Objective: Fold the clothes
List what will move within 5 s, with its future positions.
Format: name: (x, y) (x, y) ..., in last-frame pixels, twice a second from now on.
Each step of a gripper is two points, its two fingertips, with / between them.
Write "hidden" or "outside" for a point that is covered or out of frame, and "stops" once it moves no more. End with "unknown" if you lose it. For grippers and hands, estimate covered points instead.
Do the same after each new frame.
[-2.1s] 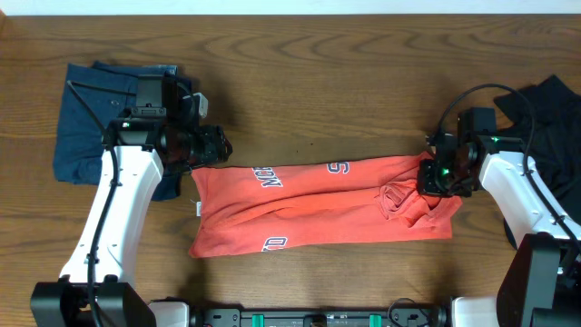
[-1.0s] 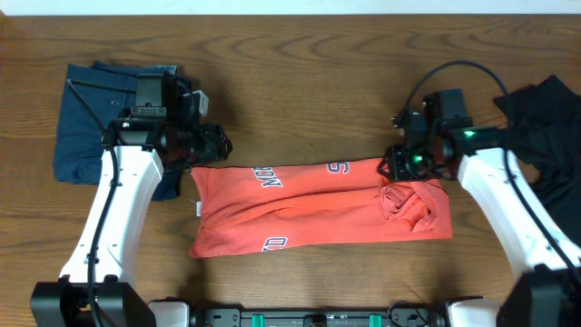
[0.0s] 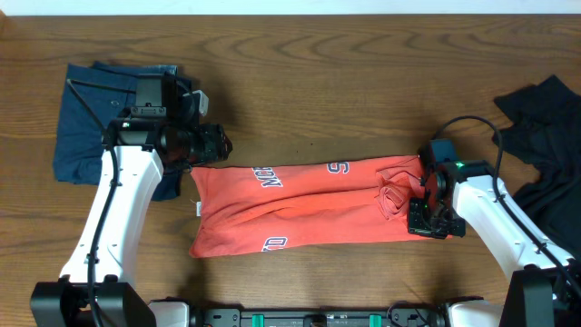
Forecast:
robot's left gripper: (209, 149)/(231, 145) (209, 149)/(231, 145) (209, 149)/(231, 145) (209, 149)/(231, 145) (209, 149)/(231, 145) (209, 149)/(231, 145) (214, 149)/(236, 144) (207, 161)/(232, 161) (205, 170)/(236, 171) stops
robot's right gripper: (424, 233)/(424, 233) (389, 235)/(389, 235) (376, 206)/(397, 204) (408, 187)/(417, 187) (384, 179)/(384, 179) (402, 179)/(404, 180) (400, 189)/(400, 189) (387, 188)/(393, 190) (442, 155)/(472, 171) (426, 195)/(443, 207) (425, 206)/(425, 206)

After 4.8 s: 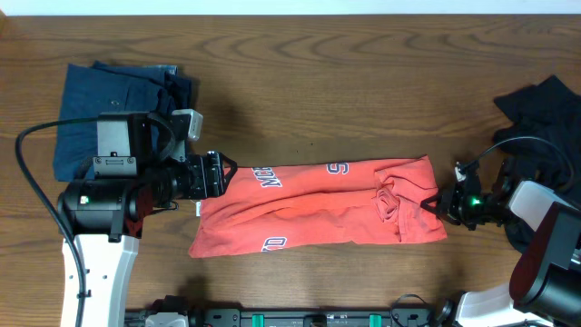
red printed t-shirt: (317, 205) (346, 199) (360, 196) (353, 196) (346, 197) (341, 197) (340, 197) (337, 197) (332, 199) stops
robot's right gripper: (424, 205)/(425, 206) (450, 198)/(450, 198) (458, 183)/(458, 183) (414, 179)/(414, 179) (398, 180)/(398, 180) (456, 176)/(456, 176) (408, 181)/(421, 179) (394, 181)/(423, 178) (380, 214)/(380, 214) (363, 183)/(386, 178) (372, 167)/(372, 167)

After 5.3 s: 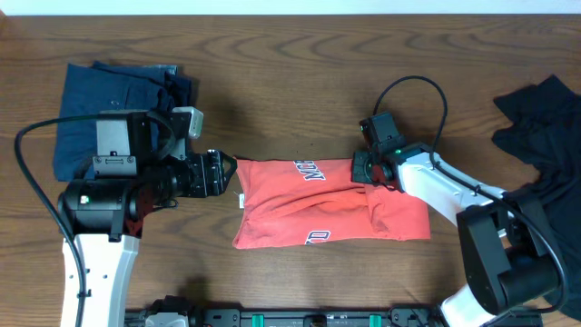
robot's left gripper: (204, 163)/(236, 165) (205, 163)/(237, 165) (206, 177)/(239, 177) (219, 186)/(248, 183) (217, 175)/(248, 177) stops
robot's right gripper: (363, 170)/(363, 170) (368, 152)/(400, 153) (419, 167)/(444, 177) (393, 182)/(418, 184) (367, 198)/(389, 197) (386, 201)/(386, 201) (375, 188)/(375, 188) (344, 203)/(360, 198) (371, 197)/(371, 197) (342, 216)/(363, 212) (370, 216)/(370, 216)

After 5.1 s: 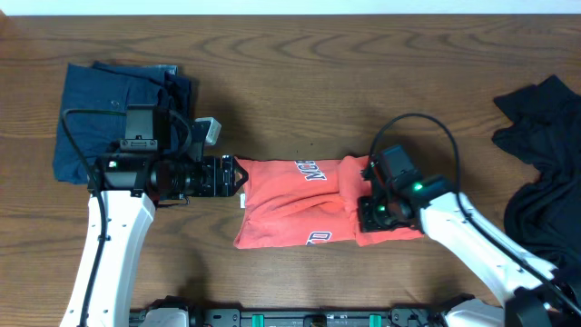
red printed t-shirt: (327, 201) (323, 196) (322, 194) (323, 195) (315, 198) (301, 202) (294, 198) (295, 199) (287, 200) (281, 200) (311, 198)
robot's left gripper: (217, 175)/(248, 177) (217, 177)/(248, 178) (213, 189)/(250, 188) (233, 207)/(264, 200) (269, 210)/(270, 210) (236, 202)/(237, 202) (256, 188)/(256, 189) (257, 186)/(268, 189) (188, 175)/(235, 179) (191, 172)/(237, 174) (201, 177)/(245, 178)
robot's right gripper: (362, 220)/(362, 220) (334, 208)/(340, 209) (351, 196)/(369, 195) (363, 195)/(382, 195) (367, 198)/(385, 199) (381, 196)/(397, 197) (368, 204)/(378, 204) (356, 210)/(369, 210) (358, 202)/(374, 200) (354, 203)/(354, 203) (393, 200)/(393, 200)

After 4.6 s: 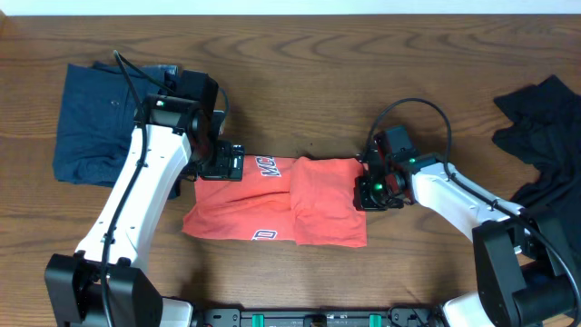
red printed t-shirt: (280, 200) (319, 198) (328, 197) (331, 198) (320, 205) (321, 199) (338, 200) (348, 203) (349, 204) (354, 211) (348, 203)
robot's left gripper: (191, 172)/(237, 174) (207, 181)/(250, 182) (238, 191)/(272, 187) (266, 203)/(291, 198) (272, 223)/(273, 222) (279, 186)/(280, 186) (335, 197)/(343, 201) (354, 208)/(359, 210) (359, 202)/(368, 205) (370, 208)/(389, 216) (320, 183)/(340, 190)
robot's right gripper: (357, 204)/(357, 204) (400, 199)/(400, 199) (405, 201)/(405, 201) (406, 201)/(406, 201) (407, 203)/(407, 203) (403, 202)/(403, 202) (402, 202)/(402, 202) (400, 201)/(400, 201) (394, 191)/(394, 191) (392, 194)/(392, 194) (382, 179)/(395, 179)

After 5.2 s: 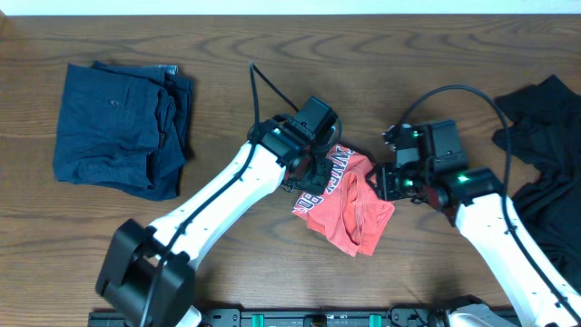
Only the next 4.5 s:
red printed t-shirt: (346, 200) (346, 199) (347, 200) (349, 200) (350, 201) (350, 201) (350, 201) (366, 202) stops
robot's left gripper: (314, 180)/(329, 185) (316, 193)/(328, 197) (321, 194)/(332, 197) (325, 194)/(335, 198) (326, 194)/(337, 197) (327, 193)/(337, 197) (327, 193)/(337, 197) (327, 193)/(339, 197) (314, 198)/(333, 203) (302, 187)/(324, 191)
robot's right gripper: (367, 177)/(382, 175) (375, 193)/(375, 193) (370, 189)/(385, 186) (355, 189)/(367, 189) (382, 201)/(395, 202) (369, 182)/(391, 179) (374, 186)/(374, 186) (409, 179)/(414, 179) (391, 201)/(405, 201) (364, 238)/(381, 238)

